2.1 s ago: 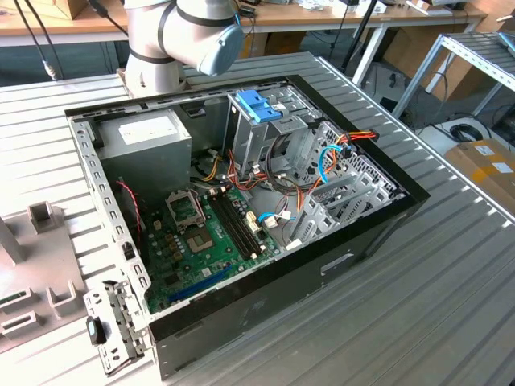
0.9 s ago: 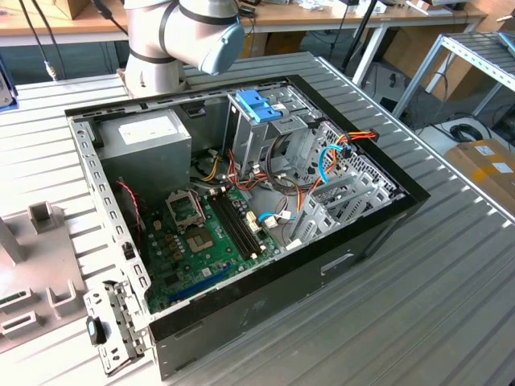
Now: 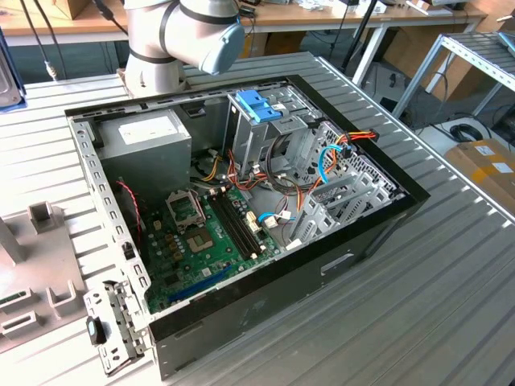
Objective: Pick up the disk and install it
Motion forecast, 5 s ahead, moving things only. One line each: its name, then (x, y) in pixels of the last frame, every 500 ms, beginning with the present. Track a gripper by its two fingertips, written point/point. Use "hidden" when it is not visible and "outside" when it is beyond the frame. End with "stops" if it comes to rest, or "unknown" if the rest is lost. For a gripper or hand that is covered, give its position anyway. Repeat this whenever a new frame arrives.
hard disk in blue caddy: (6, 78) (8, 73) (10, 67) (11, 62) (14, 57) (16, 54) (18, 52) (20, 50) (21, 49) stops

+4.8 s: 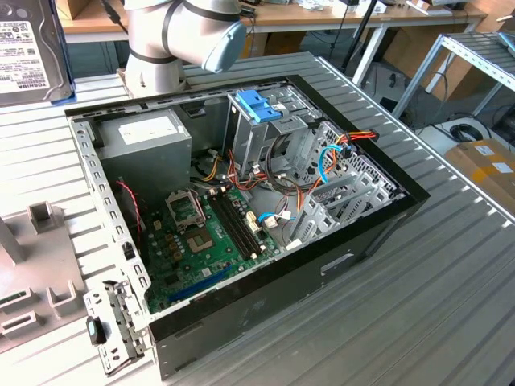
hard disk in blue caddy: (23, 48) (24, 47) (25, 47) (26, 47) (27, 46) (28, 46) (30, 46) (31, 45) stops

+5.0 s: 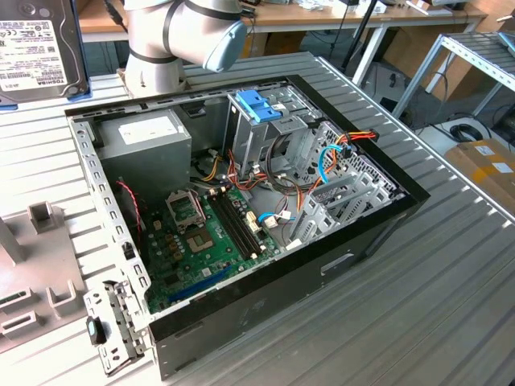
hard disk in blue caddy: (35, 45) (36, 45) (37, 45) (40, 44) (43, 44) (45, 44) (47, 44) (49, 43) (51, 43) (53, 43) (56, 43)
gripper: outside outside outside outside outside outside outside/(0, 18) outside/(3, 18) (2, 3)/(6, 18) (4, 3)/(9, 17) (9, 3)/(13, 17)

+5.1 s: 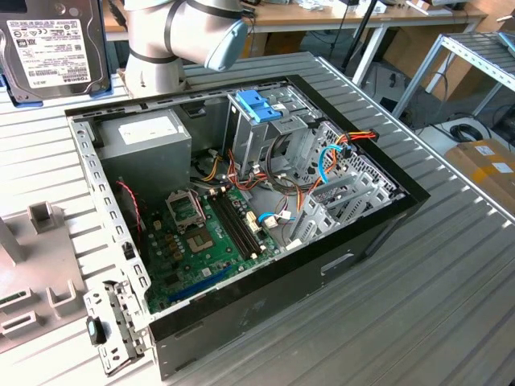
hard disk in blue caddy: (57, 43) (60, 42) (63, 42) (67, 41) (71, 41) (75, 41) (78, 41) (82, 40) (85, 40) (88, 40) (91, 39)
gripper: (9, 3)/(14, 17) (13, 2)/(18, 17) (17, 2)/(22, 17) (24, 2)/(29, 16) (28, 2)/(33, 16) (33, 2)/(38, 16) (39, 2)/(44, 16) (43, 1)/(48, 15) (47, 1)/(53, 15) (51, 1)/(57, 15) (55, 1)/(61, 15)

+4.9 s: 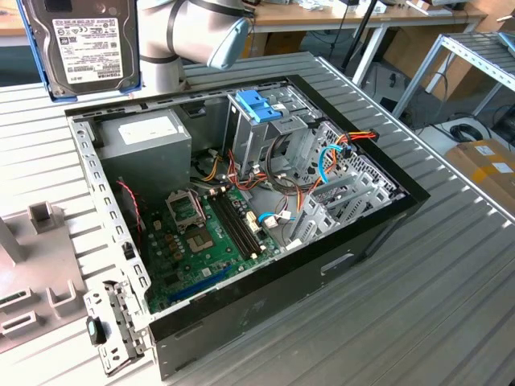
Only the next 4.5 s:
hard disk in blue caddy: (90, 39) (94, 39) (97, 39) (101, 39) (104, 38) (108, 38) (113, 37) (118, 37) (124, 37) (127, 36)
gripper: (54, 1)/(60, 15) (59, 1)/(66, 15) (63, 1)/(70, 15) (67, 1)/(74, 14) (71, 1)/(78, 14) (77, 1)/(84, 14) (82, 1)/(89, 14) (88, 0)/(95, 14) (95, 0)/(102, 13) (99, 0)/(106, 13)

